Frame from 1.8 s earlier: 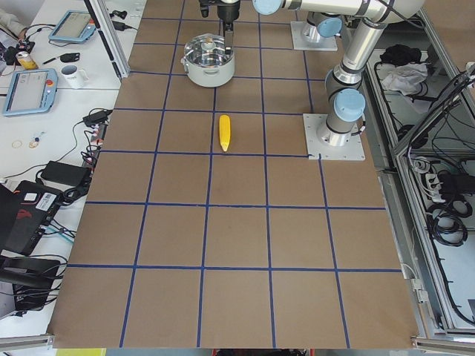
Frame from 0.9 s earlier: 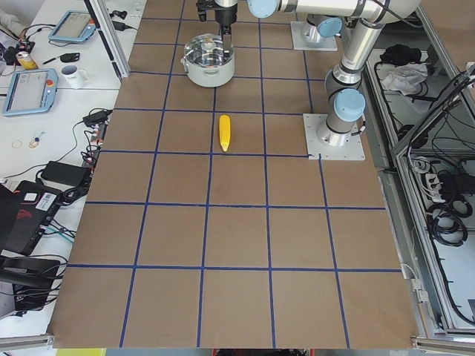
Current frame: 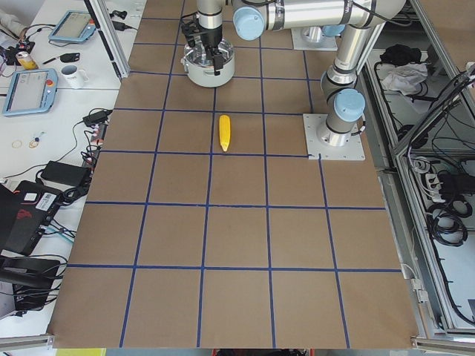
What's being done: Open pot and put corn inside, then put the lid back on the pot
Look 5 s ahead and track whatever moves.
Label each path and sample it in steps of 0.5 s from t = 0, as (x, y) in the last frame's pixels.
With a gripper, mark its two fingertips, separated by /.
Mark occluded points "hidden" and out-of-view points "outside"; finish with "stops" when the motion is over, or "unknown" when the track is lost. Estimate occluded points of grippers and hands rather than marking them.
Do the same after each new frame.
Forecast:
yellow corn cob: (225, 132) (225, 132) (225, 132) (225, 132) (225, 132) (225, 132) (225, 132) (225, 132) (225, 132) (224, 130) (223, 109)
glass pot lid: (209, 50) (209, 50) (209, 50) (209, 50) (209, 50) (207, 43) (205, 33) (217, 9) (225, 1) (226, 1) hidden
robot's left gripper: (218, 75)/(210, 61) (225, 93)/(212, 81) (227, 104)/(211, 93) (225, 110)/(207, 103) (227, 116)/(208, 113) (229, 123)/(209, 123) (233, 126)/(215, 128) (235, 128)/(217, 130) (235, 130)/(217, 132) (230, 129)/(221, 129) (232, 119)/(223, 119)
robot's right gripper: (204, 18)/(206, 8) (200, 36)/(201, 26) (205, 46)/(206, 35) (206, 50)/(208, 39) (206, 49)/(207, 42) (205, 47)/(206, 41) (202, 31)/(203, 25) outside outside stops

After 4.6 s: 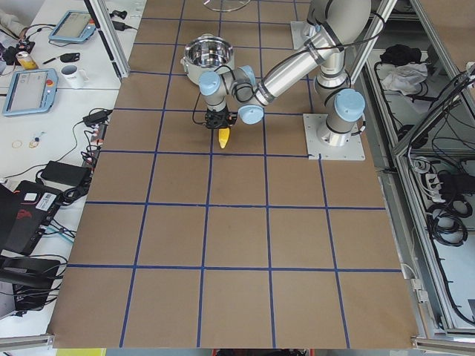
yellow corn cob: (224, 130) (223, 103) (222, 76) (217, 57) (209, 46) (205, 51) (205, 52) (205, 53) (207, 55) (210, 57) (212, 59)
robot's left gripper: (230, 127)/(221, 128) (232, 113)/(223, 114) (228, 77)/(221, 78) (222, 48)/(215, 48) (213, 44)/(206, 44) (209, 49)/(203, 50) (208, 49)/(202, 50) (210, 51)/(203, 51) (211, 52)/(205, 53) (213, 50)/(201, 51) (215, 45)/(197, 46)

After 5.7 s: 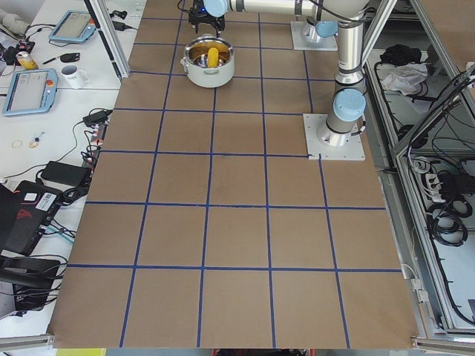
glass pot lid: hidden hidden (206, 20) (207, 31) (207, 42) (208, 49) stops
robot's left gripper: (217, 38)/(198, 34) (220, 49)/(201, 41) (226, 55)/(211, 44) (223, 59)/(213, 45) (219, 59)/(213, 43) (214, 57)/(211, 41) stops
robot's right gripper: outside outside (201, 23)/(201, 17) (204, 43)/(205, 37) (205, 45)/(205, 39) (205, 46)/(205, 40) stops

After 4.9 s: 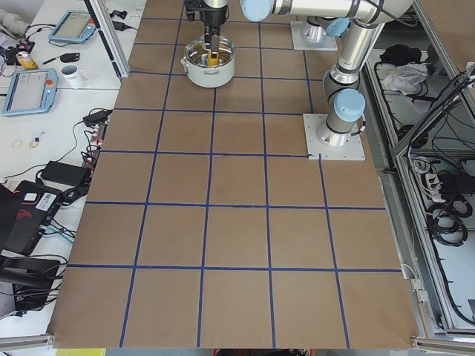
robot's right gripper: (208, 49)/(208, 43) (206, 49)/(206, 43) (206, 49)/(206, 43) (206, 49)/(207, 43) (206, 50)/(207, 44) (206, 49)/(206, 43) (206, 48)/(206, 42) (206, 49)/(207, 43) (205, 49)/(206, 39) (207, 29)/(210, 18) (215, 2)/outside

